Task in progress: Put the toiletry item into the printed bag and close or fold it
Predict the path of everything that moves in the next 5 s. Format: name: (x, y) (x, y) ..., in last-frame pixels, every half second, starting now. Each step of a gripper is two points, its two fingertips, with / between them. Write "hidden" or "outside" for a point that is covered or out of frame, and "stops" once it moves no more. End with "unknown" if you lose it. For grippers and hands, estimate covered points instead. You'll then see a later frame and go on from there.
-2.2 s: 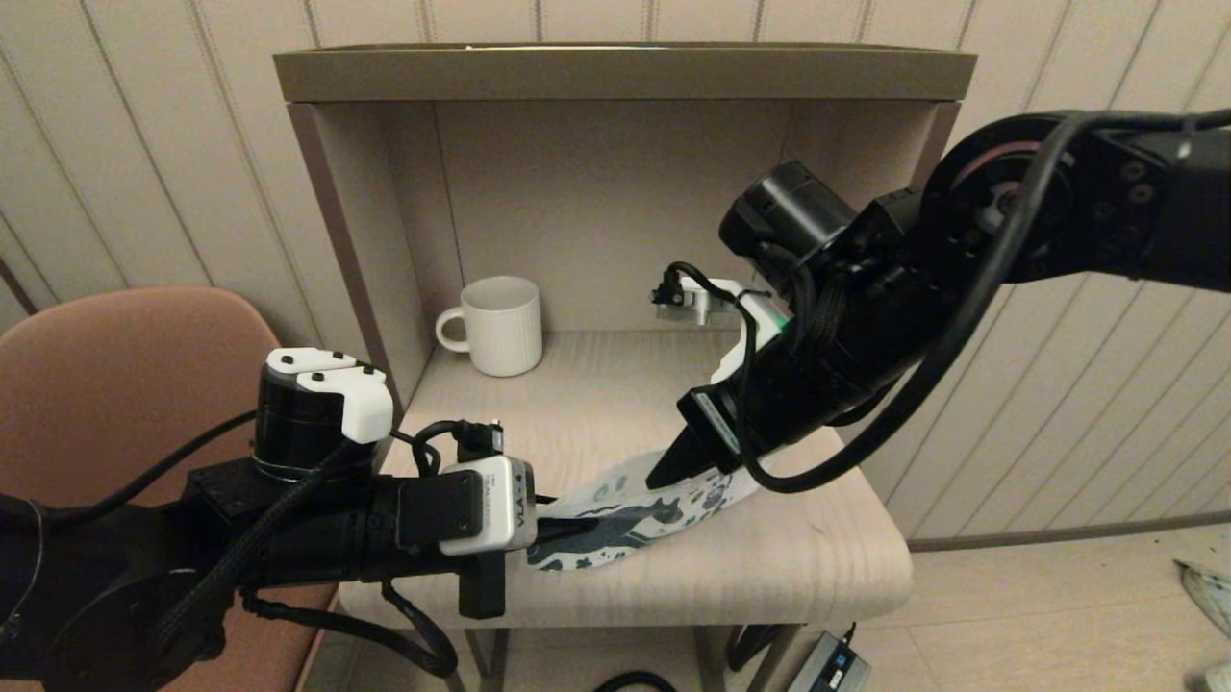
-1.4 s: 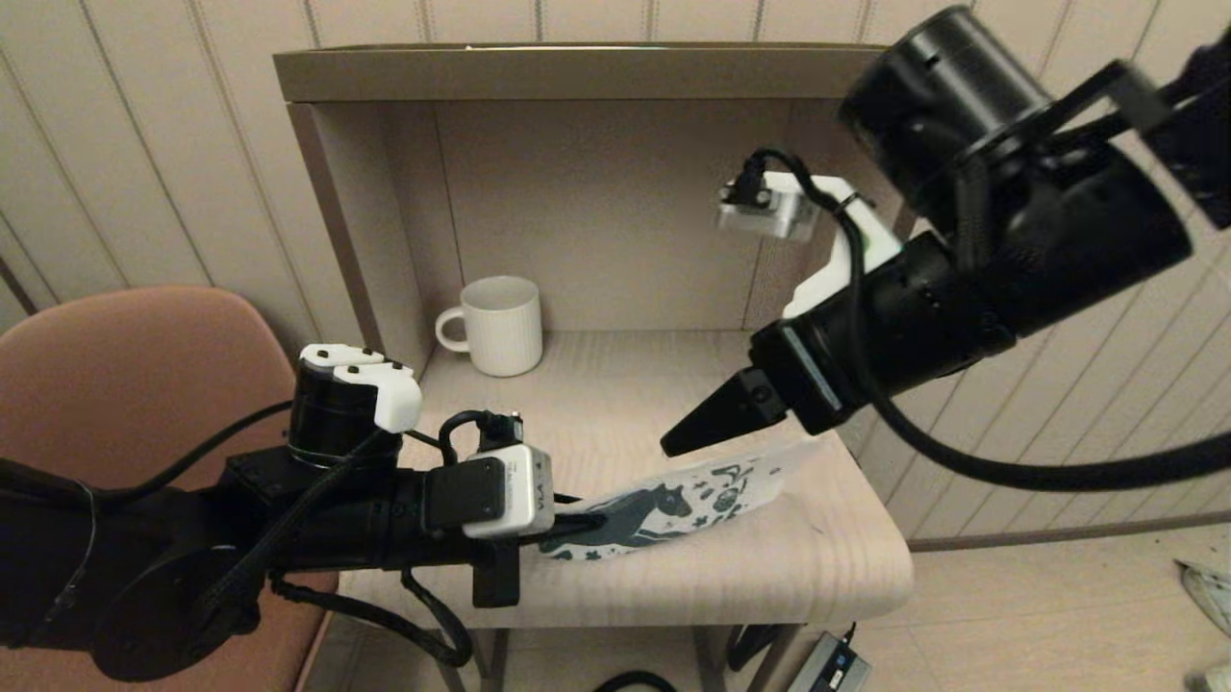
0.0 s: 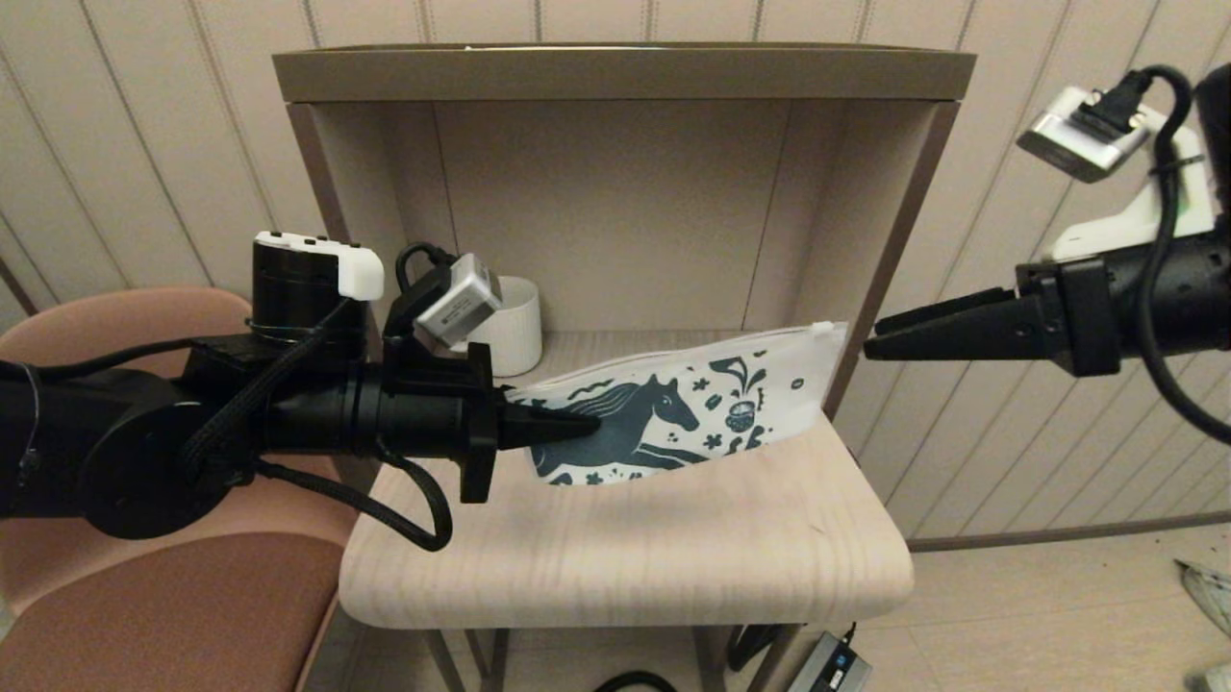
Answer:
robot's right gripper: (863, 354)/(873, 333) (819, 408)/(824, 360) (800, 398)/(781, 350) (784, 416)/(762, 362) (770, 408)/(762, 342) (752, 413)/(749, 342) (750, 427)/(748, 357) (756, 415)/(755, 349) (755, 408)/(754, 343) (756, 408)/(755, 343) (765, 381)/(765, 353)

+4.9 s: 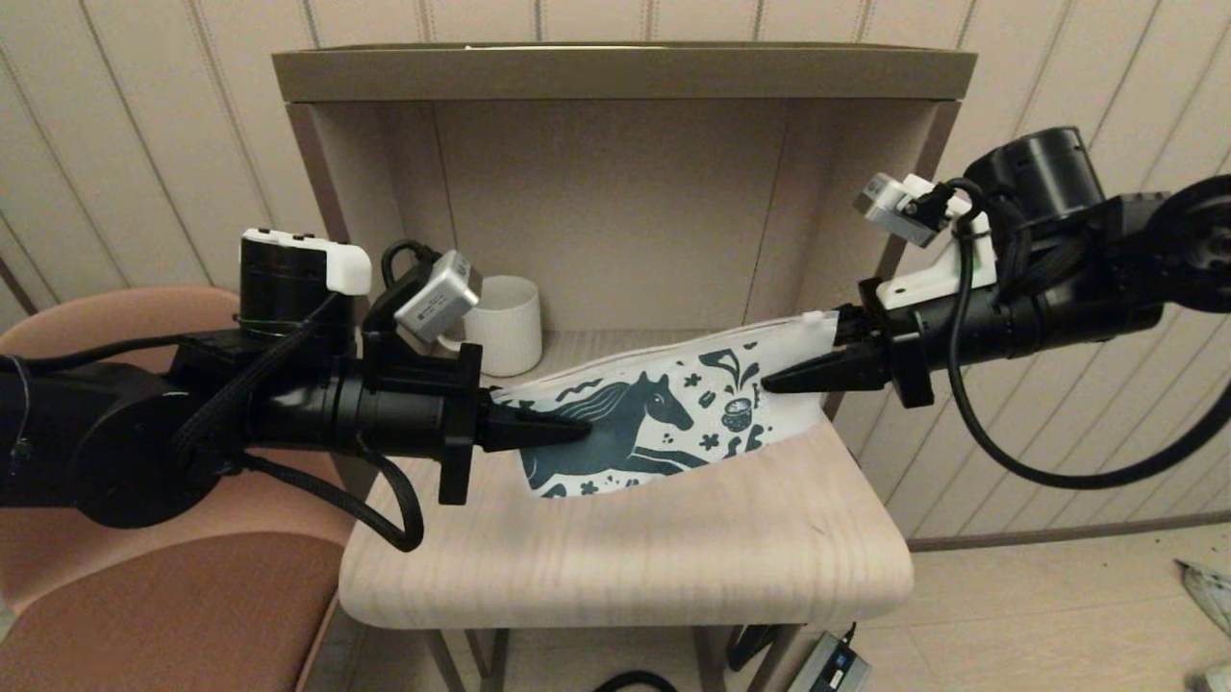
robot's right gripper: (762, 388)/(762, 351) (765, 365)/(765, 363) (749, 391)/(749, 389) (758, 407)/(758, 404) (767, 418)/(762, 388) (758, 403)/(757, 400) (753, 403)/(752, 401) (753, 404)/(753, 401) (754, 409)/(750, 387) stops

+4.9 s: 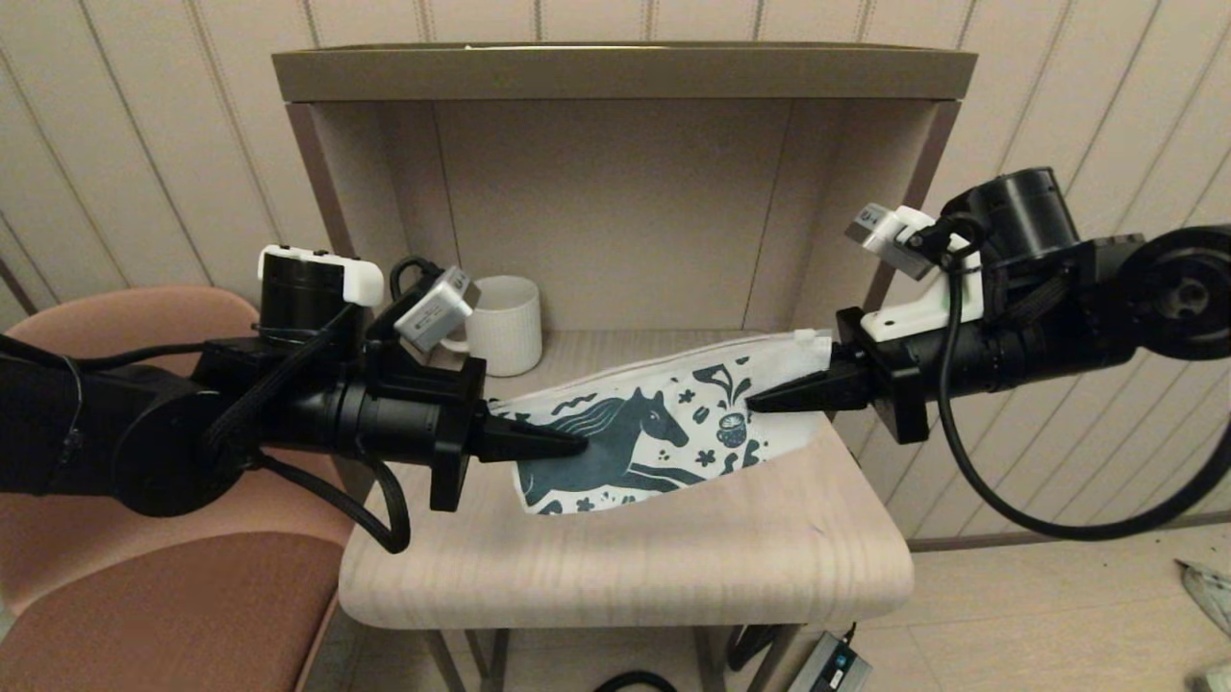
white zip bag with horse print: (665, 423) (665, 424) (665, 427) (665, 427) (665, 427) (664, 428) (649, 443) (634, 458) (593, 484) (513, 526) (484, 523)
robot's left gripper: (588, 435)/(588, 437) (588, 436)/(588, 439) (588, 439)/(588, 441) (588, 440)/(588, 442) (588, 439)/(588, 441) (589, 439)/(589, 441) (587, 425)/(590, 453) (583, 399)/(591, 465) (583, 391)/(594, 473) (591, 389)/(603, 482) (596, 389)/(615, 485)
robot's right gripper: (746, 406)/(744, 394) (744, 400)/(744, 397) (747, 401)/(746, 398) (745, 402)/(744, 400) (746, 403)/(745, 401) (748, 404)/(747, 401) (749, 409)/(748, 406) (744, 423)/(743, 421) (689, 440)/(688, 437) (608, 473)/(608, 470) (573, 473)/(574, 471)

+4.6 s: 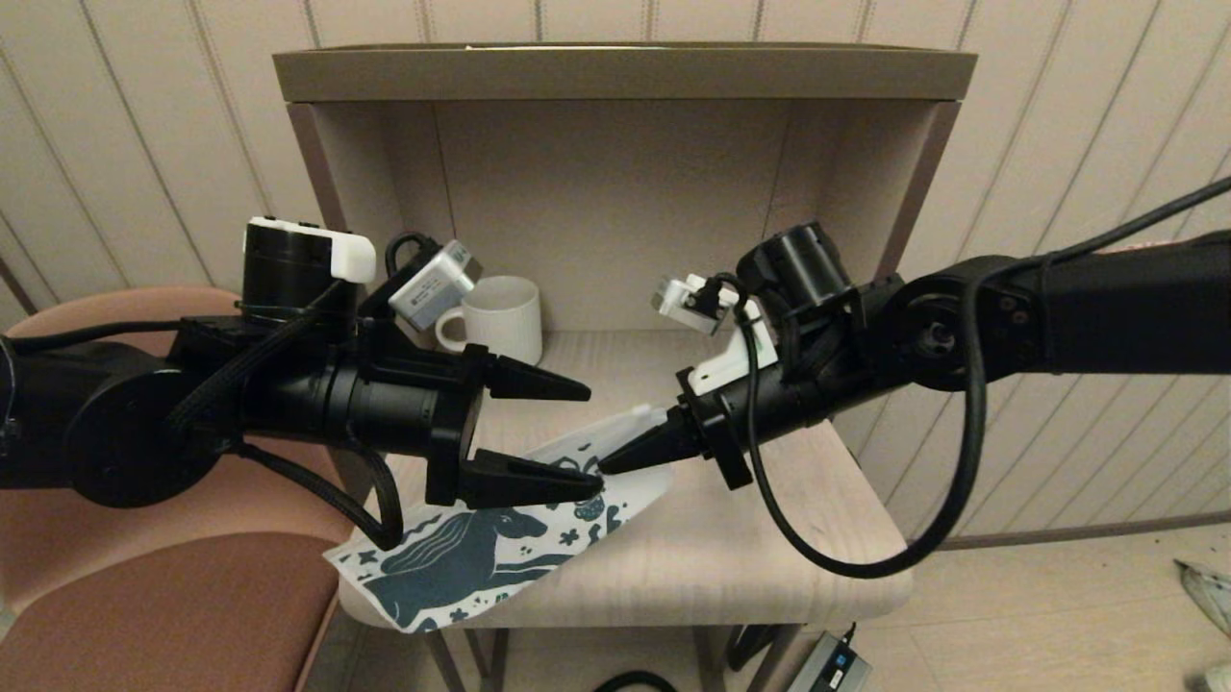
white zip bag with horse print: (500, 527) (481, 523) (463, 519) stops
robot's left gripper: (590, 388)/(604, 480) (597, 390)/(616, 486) (597, 387)/(618, 482) (598, 385)/(622, 475) (598, 380)/(625, 464) (601, 382)/(627, 465) (609, 408)/(615, 425) (612, 414)/(612, 416) (611, 415)/(612, 417) (605, 390)/(621, 425) (601, 382)/(630, 443)
robot's right gripper: (597, 474)/(597, 472) (566, 474)/(567, 472) stops

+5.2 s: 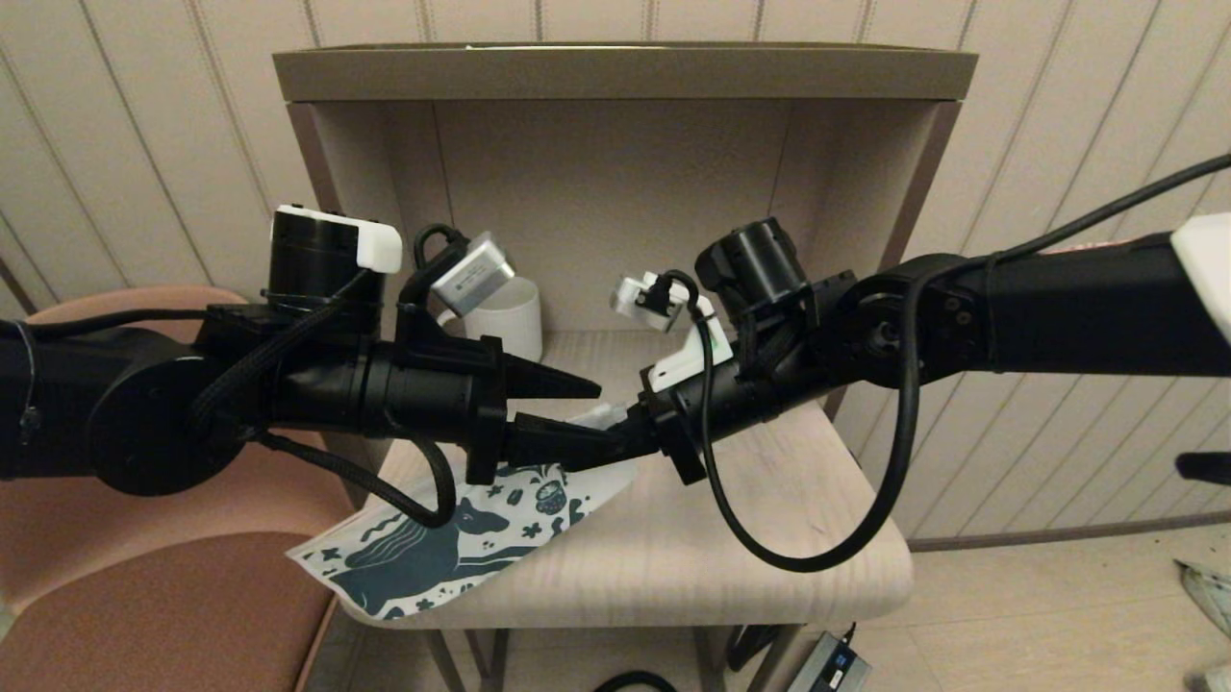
white zip bag with horse print: (465, 517) (462, 515) (498, 502) (539, 490) (593, 467) (652, 436) (691, 421) (719, 415) (716, 408) (712, 412) (708, 415)
robot's left gripper: (602, 387)/(627, 438) (614, 408)/(616, 411) (617, 411)/(618, 414) (616, 413)/(618, 417) (616, 415)/(617, 418) (616, 418)/(617, 421) (616, 421)/(618, 424) (617, 420)/(619, 423) (613, 412)/(614, 414) (604, 400)/(606, 406) (594, 386)/(615, 435)
robot's right gripper: (558, 472)/(558, 470) (558, 473)/(558, 471) (572, 461)/(572, 458) (614, 427)/(614, 425) (665, 398)/(665, 396) (732, 368)/(732, 367) (787, 355)/(787, 353) (805, 356)/(805, 355) (798, 355)/(798, 354) (783, 362)/(782, 360) (777, 363)/(776, 362)

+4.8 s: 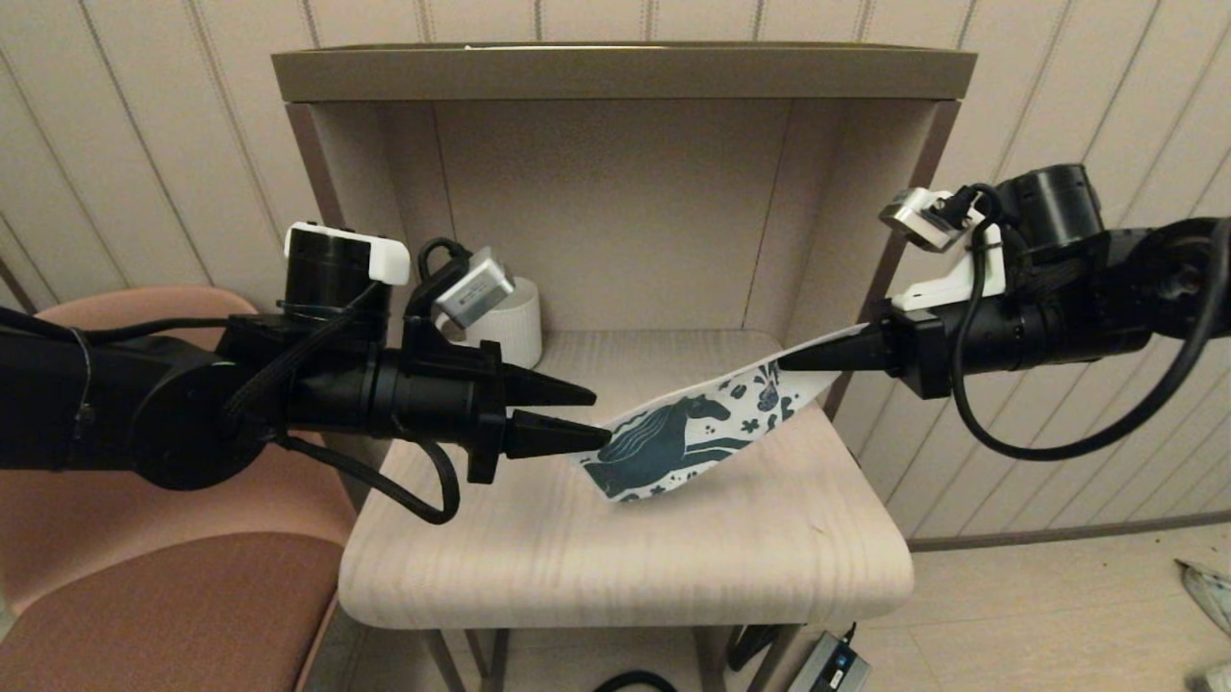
white zip bag with horse print: (712, 419) (701, 409) (689, 400) (708, 422) (713, 428) stops
robot's left gripper: (597, 395)/(613, 430) (577, 356)/(604, 416) (562, 336)/(593, 405) (562, 339)/(595, 413) (562, 339)/(595, 415) (540, 319)/(576, 394) (405, 352)/(447, 431) (208, 424)/(257, 482) outside outside outside
robot's right gripper: (778, 366)/(778, 365) (769, 357)/(769, 356) (749, 355)/(749, 353) (745, 359)/(745, 358) (750, 350)/(750, 350) (801, 316)/(801, 315) (906, 291)/(905, 289) (1001, 282)/(999, 281) (1112, 258)/(1097, 251) outside outside

